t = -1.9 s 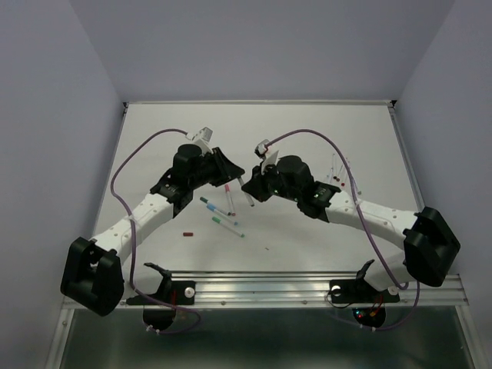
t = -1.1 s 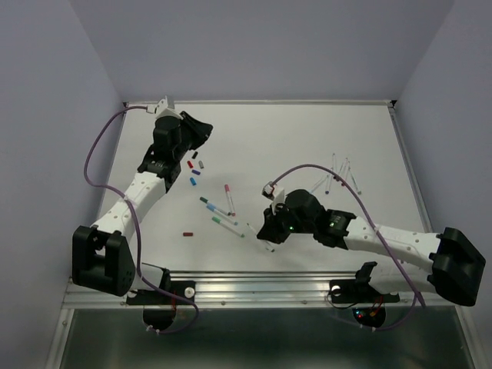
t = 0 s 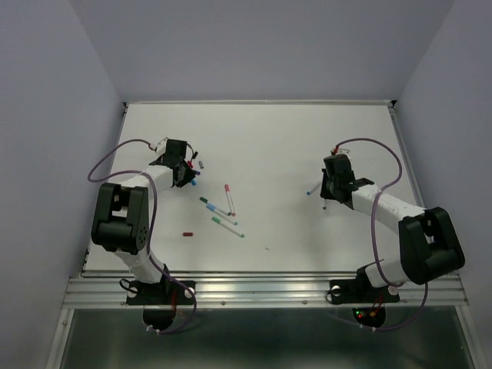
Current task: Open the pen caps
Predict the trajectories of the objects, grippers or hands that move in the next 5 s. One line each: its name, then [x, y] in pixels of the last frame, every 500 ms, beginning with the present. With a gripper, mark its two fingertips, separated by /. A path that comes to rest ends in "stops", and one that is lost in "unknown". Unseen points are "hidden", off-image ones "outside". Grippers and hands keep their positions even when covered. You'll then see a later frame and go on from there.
white marker with pink end: [230, 200] [230, 200] [230, 200] [231, 200] [240, 199] [248, 202] [252, 199] [251, 191] [250, 188] [249, 179] [232, 145]
pink cap: [227, 188] [227, 188] [227, 188] hidden hidden hidden [243, 186] [243, 179] hidden hidden hidden
robot's left gripper: [187, 180]/[191, 177] [182, 182]/[197, 171] [175, 162]/[194, 148] [170, 171]/[189, 155] [170, 175]/[189, 159] [181, 174]/[200, 160] [226, 172]/[243, 167] [241, 171]/[249, 168] [245, 171]/[248, 170] [246, 162]/[247, 162] [231, 134]/[232, 133]
robot's right gripper: [325, 191]/[326, 192] [318, 191]/[330, 192] [275, 188]/[298, 183] [226, 192]/[248, 183] [235, 195]/[242, 192] [251, 205]/[252, 204] [247, 189]/[249, 188] [247, 185]/[248, 184] [246, 179]/[248, 179] [245, 177]/[246, 176] [250, 227]/[250, 227]

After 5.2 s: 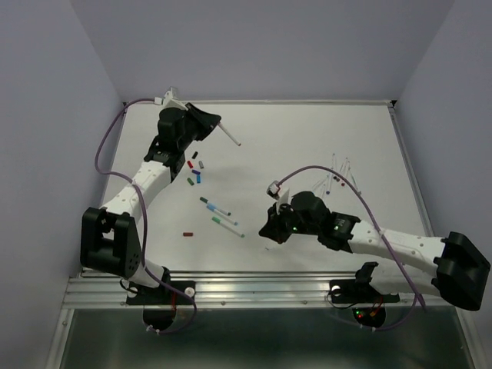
white marker with pink end: [226, 131] [222, 141] [241, 165] [244, 165] [253, 173] [276, 192] [320, 194] [333, 194] [334, 196] [333, 197] hidden
robot's left gripper: [218, 118]/[219, 117] [213, 129]/[215, 127] [238, 151]/[240, 150] [239, 151]/[241, 150] [240, 151]/[242, 150] [201, 126]/[203, 124] [182, 159]/[184, 157] [177, 175]/[179, 174] [178, 182]/[187, 174] [171, 170]/[189, 154] [163, 173]/[181, 156]
robot's right gripper: [257, 234]/[257, 234] [278, 203]/[279, 202] [244, 172]/[254, 165] [242, 169]/[246, 166] [243, 172]/[246, 171] [271, 212]/[273, 211] [317, 197]/[320, 197] [334, 196]/[337, 197] [329, 195]/[339, 199] [301, 188]/[324, 188] [232, 214]/[247, 196]

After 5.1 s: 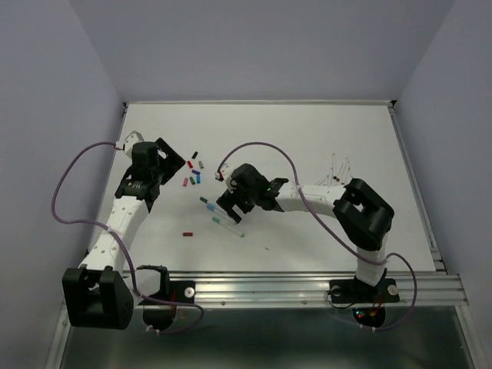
white marker with dark green end: [215, 206] [213, 204] [221, 198] hidden hidden [225, 189] [234, 191] [229, 174] [229, 175] [231, 178] [227, 174]
dark green cap: [204, 200] [202, 197] [214, 187] hidden hidden [217, 178] [226, 180] [221, 161] [221, 163] [222, 165] [218, 161]
robot's left gripper: [162, 175]/[181, 158] [162, 176]/[181, 160] [163, 176]/[181, 160] [164, 175]/[182, 159] [164, 175]/[183, 159] [164, 175]/[183, 159] [173, 172]/[191, 157] [199, 170]/[216, 158] [215, 168]/[225, 161] [222, 162]/[224, 161] [221, 161]/[223, 160]
robot's right gripper: [230, 213]/[245, 194] [227, 209]/[240, 189] [226, 213]/[239, 192] [223, 203]/[237, 187] [224, 200]/[234, 191] [226, 195]/[231, 191] [232, 192]/[232, 191] [231, 175]/[231, 174] [229, 179]/[230, 178] stops

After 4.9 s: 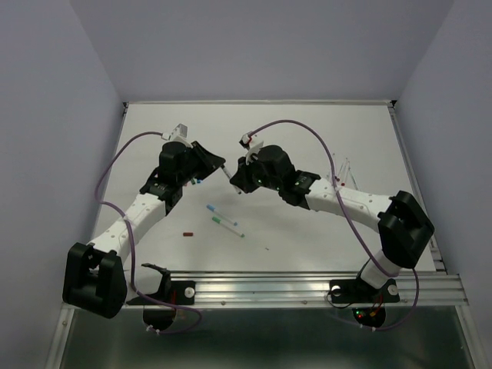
white marker with dark green end: [229, 177] [218, 162] [202, 144] [233, 169] [251, 174] [284, 186] [318, 193] [342, 194] [339, 199] hidden [339, 199]
dark green cap: [221, 164] [209, 150] [191, 135] [225, 157] [232, 158] hidden hidden hidden [186, 183] [175, 186] [171, 187]
robot's left gripper: [222, 161]/[224, 160] [219, 158]/[221, 156] [190, 130]/[193, 128] [229, 155]/[231, 153] [233, 155]/[236, 153] [198, 133]/[200, 131] [185, 163]/[187, 161] [187, 178]/[189, 177] [183, 180]/[195, 172] [174, 164]/[194, 150] [155, 170]/[174, 153]
robot's right gripper: [230, 181]/[230, 180] [232, 191]/[232, 190] [245, 228]/[246, 226] [229, 173]/[238, 166] [235, 177]/[237, 176] [261, 221]/[262, 219] [317, 190]/[320, 191] [337, 197]/[340, 198] [331, 194]/[350, 201] [279, 190]/[302, 185] [235, 209]/[253, 193]

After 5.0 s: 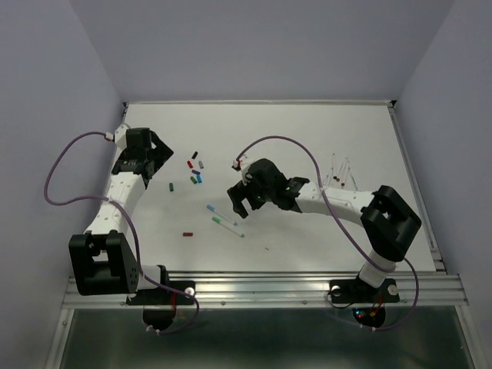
white marker with light blue end: [222, 215] [222, 215] [222, 214] [223, 211] [225, 203] [233, 183] [236, 174] [239, 175] [243, 180] [230, 157] [235, 164]
light blue cap: [211, 208] [211, 208] [211, 207] [212, 204] [216, 194] [224, 172] [228, 163] hidden hidden hidden hidden
robot's left gripper: [148, 171]/[166, 153] [135, 170]/[152, 151] [140, 173]/[157, 154] [147, 175]/[164, 157] [156, 173]/[173, 156] [199, 163]/[214, 151] [228, 159]/[235, 154] [235, 156]/[237, 155] [238, 163]/[240, 162] [218, 135]/[220, 133] [229, 147]/[231, 146]
robot's right gripper: [235, 208]/[252, 192] [228, 208]/[245, 190] [223, 215]/[238, 196] [223, 212]/[234, 200] [225, 207]/[226, 206] [237, 177]/[238, 176] [235, 173]/[236, 172] [237, 175]/[239, 174] [242, 185]/[243, 184] [250, 218]/[251, 218] [233, 178]/[245, 167]

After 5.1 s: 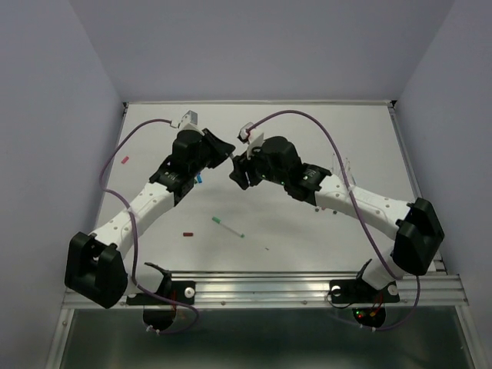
white marker with light blue end: [238, 167] hidden [308, 182] [323, 187] [329, 191] stops
white marker with mint green cap: [228, 228] [228, 228] [228, 228] [228, 228] [228, 228] [228, 228] [228, 228] [228, 228] [229, 226] [230, 213] [233, 188]
robot's left gripper: [231, 147]/[233, 146] [233, 148]/[235, 147] [195, 126]/[197, 124] [202, 172]/[205, 171] [203, 182]/[208, 180] [199, 185]/[215, 178] [187, 166]/[209, 155] [169, 175]/[189, 160] [171, 181]/[191, 166] [185, 182]/[204, 169] [211, 176]/[227, 167]
robot's right gripper: [229, 175]/[240, 165] [236, 177]/[238, 175] [267, 216]/[270, 214] [321, 192]/[324, 192] [327, 193]/[330, 194] [324, 192]/[336, 195] [270, 205]/[291, 194] [230, 232]/[246, 213] [229, 228]/[236, 220] [234, 222]/[234, 221] [232, 192]/[233, 192]

